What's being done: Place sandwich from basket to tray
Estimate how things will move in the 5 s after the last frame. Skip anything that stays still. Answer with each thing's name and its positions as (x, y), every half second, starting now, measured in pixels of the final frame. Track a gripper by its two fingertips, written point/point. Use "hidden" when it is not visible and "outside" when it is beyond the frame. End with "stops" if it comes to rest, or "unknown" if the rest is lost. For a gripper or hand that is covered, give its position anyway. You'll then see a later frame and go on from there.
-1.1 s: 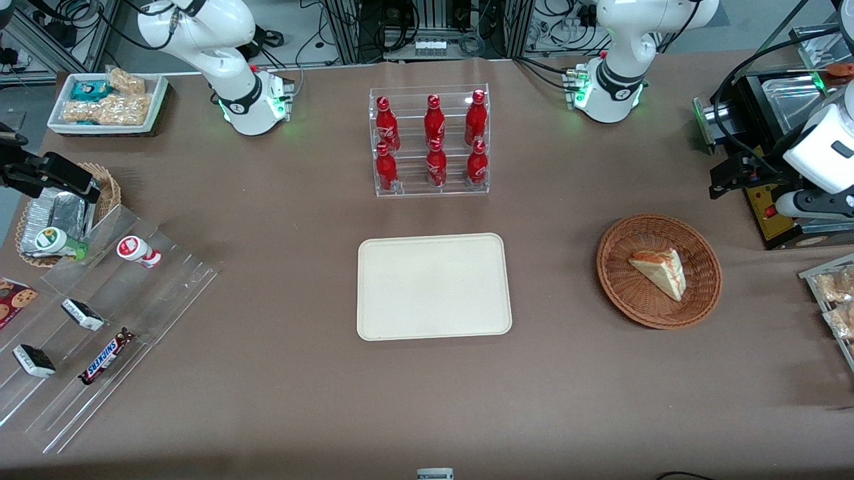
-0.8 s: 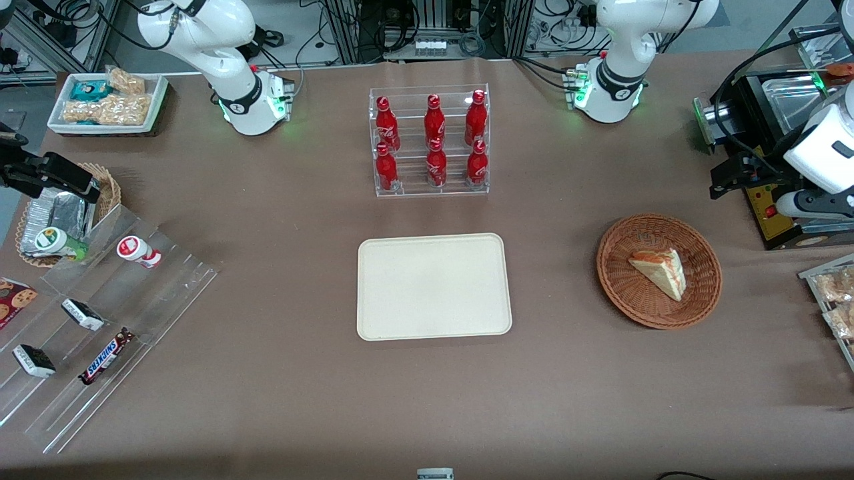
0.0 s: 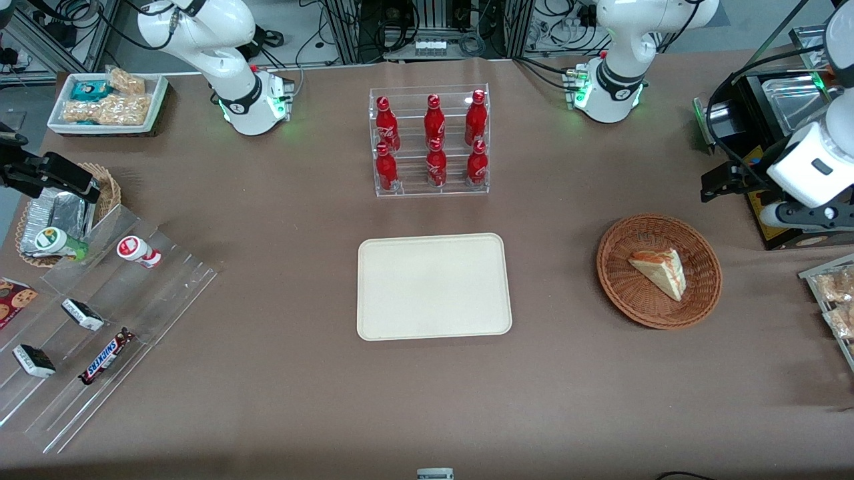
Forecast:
wedge sandwich: (662, 271) (662, 271) (662, 271) (662, 271) (662, 271) (661, 273) (624, 280) (551, 290) (487, 295) (445, 293) (439, 289)
gripper: (705, 197)/(760, 199) (692, 220)/(741, 220) (671, 244)/(711, 238) (671, 261)/(697, 237) (665, 275)/(680, 244) (661, 270)/(668, 257) (638, 272)/(645, 265) (552, 275)/(558, 273) (478, 277)/(484, 276) (443, 278)/(448, 277) (439, 276)/(447, 275)

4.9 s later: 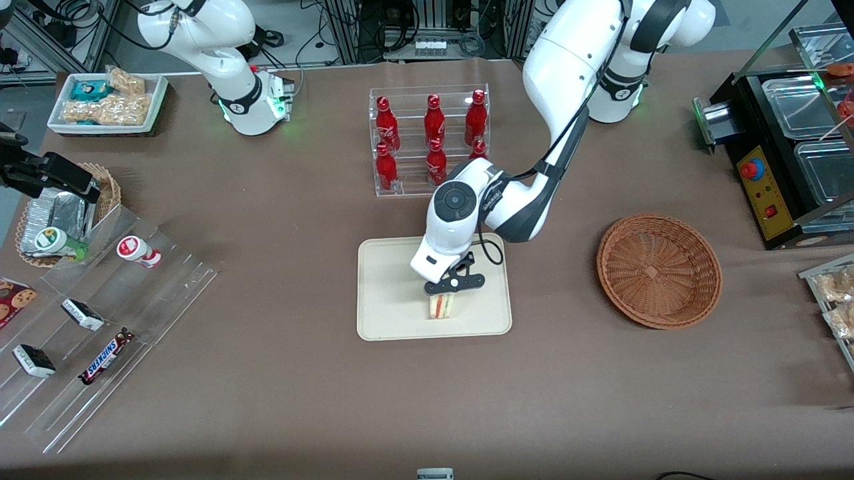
gripper: (440, 276)/(445, 275) (425, 279)/(452, 274) (430, 261)/(470, 253) (494, 266)/(536, 256) (587, 257)/(631, 249) (683, 226)/(731, 225) (721, 208)/(773, 208) (732, 205)/(788, 207) (719, 192)/(776, 197) (712, 195)/(769, 200) (709, 199)/(765, 204)

